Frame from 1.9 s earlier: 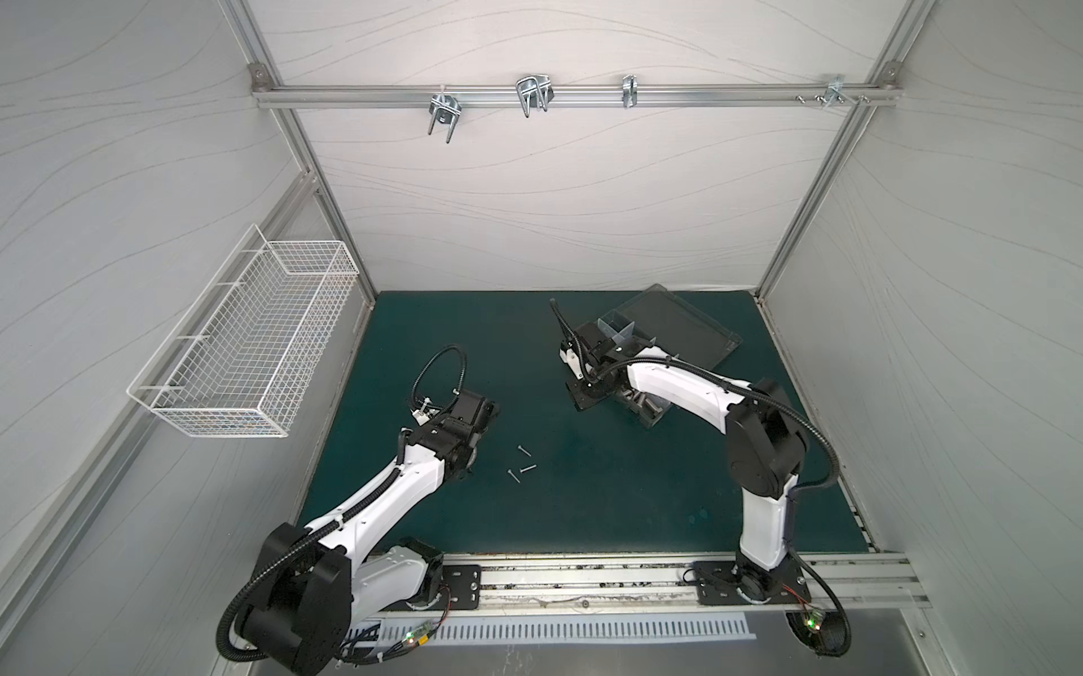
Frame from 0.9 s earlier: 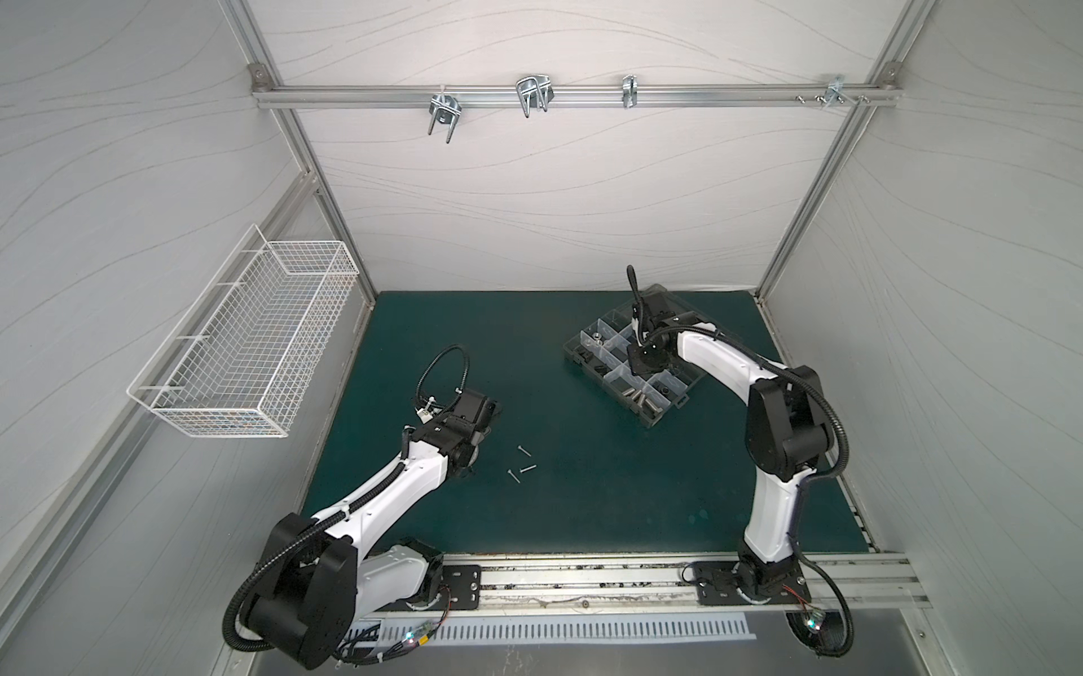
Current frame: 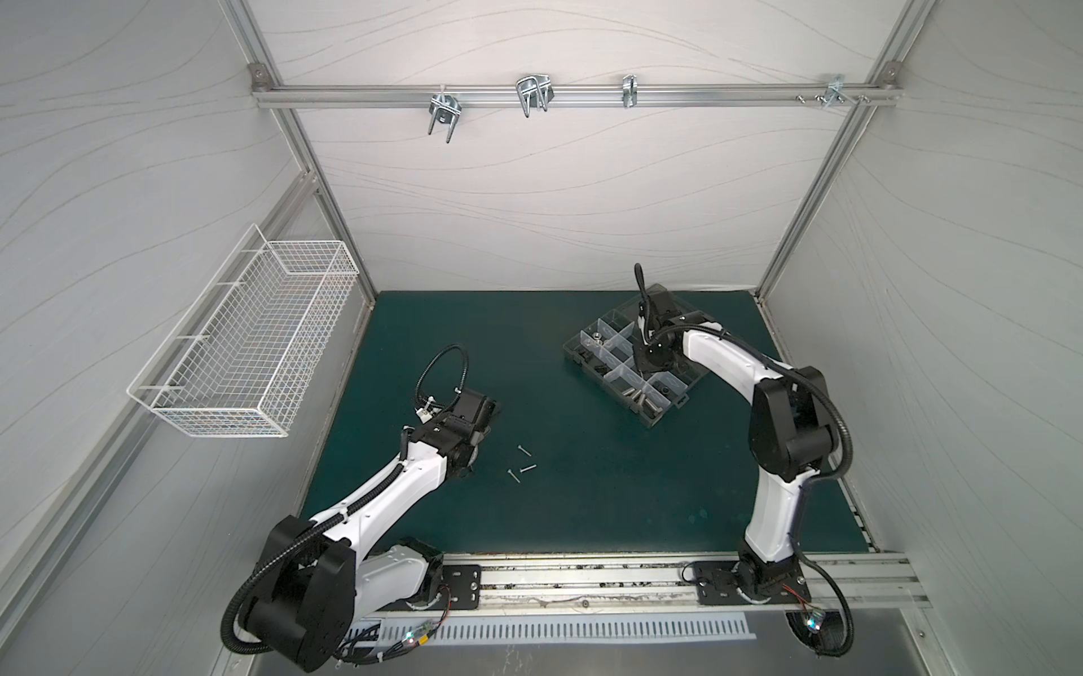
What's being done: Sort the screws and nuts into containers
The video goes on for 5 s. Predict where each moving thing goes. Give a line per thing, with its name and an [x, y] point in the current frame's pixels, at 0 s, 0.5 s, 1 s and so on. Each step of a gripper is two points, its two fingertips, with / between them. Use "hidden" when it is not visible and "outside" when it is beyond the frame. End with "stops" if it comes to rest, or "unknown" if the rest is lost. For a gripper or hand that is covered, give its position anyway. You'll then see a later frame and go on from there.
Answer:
right gripper: [648, 372]/[643, 365] [595, 411]/[590, 404] [547, 445]/[544, 437] [537, 450]/[534, 442] [527, 454]/[524, 447] [531, 451]/[529, 445] [536, 446]/[535, 443] [564, 419]/[562, 415] [604, 383]/[602, 380] [630, 369]/[628, 366] [643, 366]/[640, 362]

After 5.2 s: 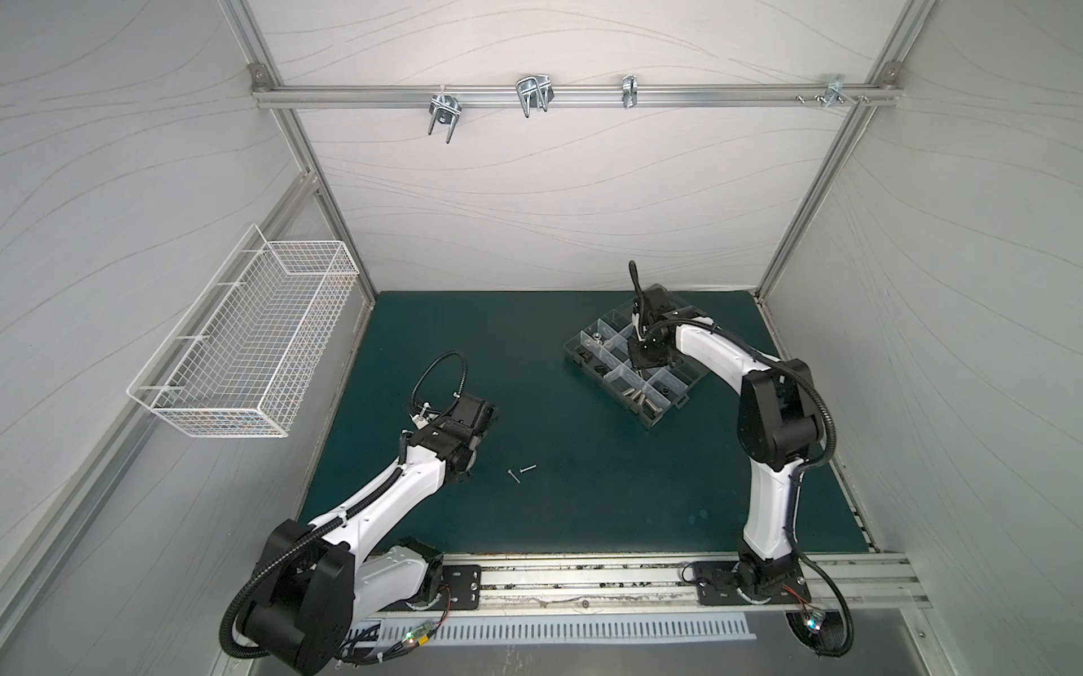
left gripper: [450, 460]/[470, 473] [450, 460]/[470, 473] [440, 470]/[463, 482] [426, 490]/[450, 498] stops
right gripper: [643, 368]/[638, 362] [633, 379]/[628, 372] [577, 452]/[572, 443] [542, 481]/[539, 473] [531, 472]/[529, 465] [538, 462]/[537, 459] [557, 441]/[555, 437] [609, 386]/[607, 383] [644, 366]/[643, 363] stops

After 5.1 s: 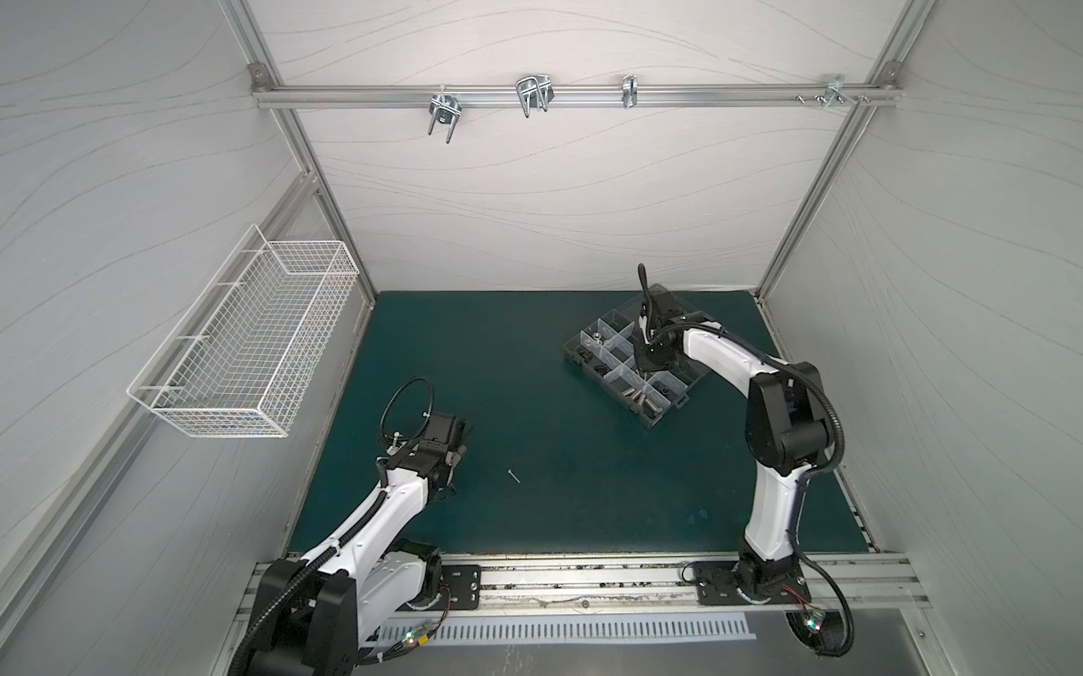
right gripper: [648, 370]/[643, 363] [617, 392]/[611, 385] [555, 450]/[550, 441] [534, 471]/[530, 463] [524, 474]/[521, 469] [514, 478]/[513, 475] [540, 460]/[538, 456] [585, 409]/[583, 406] [630, 373]/[628, 370] [640, 369]/[637, 365] [645, 368]/[640, 363]

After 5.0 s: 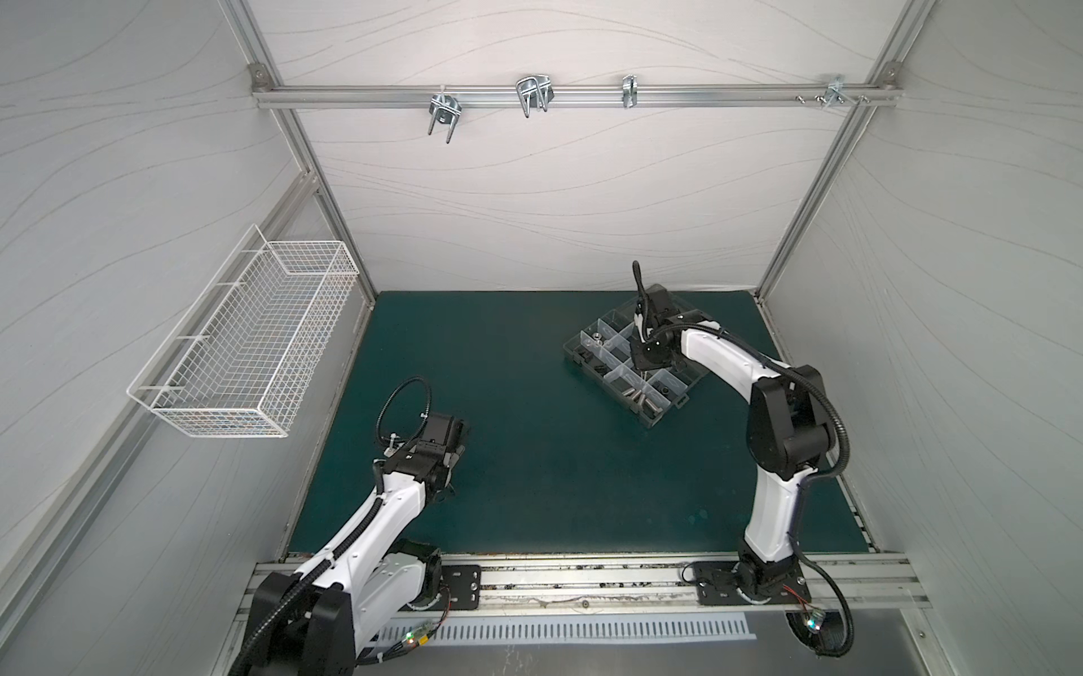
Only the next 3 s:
left gripper: [428, 485]/[454, 493] [427, 480]/[454, 487] [425, 464]/[454, 467] [423, 437]/[456, 437] [428, 422]/[461, 422] [440, 414]/[469, 414] [445, 401]/[469, 402]
right gripper: [645, 368]/[640, 363] [656, 377]/[648, 368] [667, 390]/[657, 377] [683, 404]/[673, 386] [701, 411]/[692, 392] [706, 413]/[694, 394] [694, 421]/[682, 404]

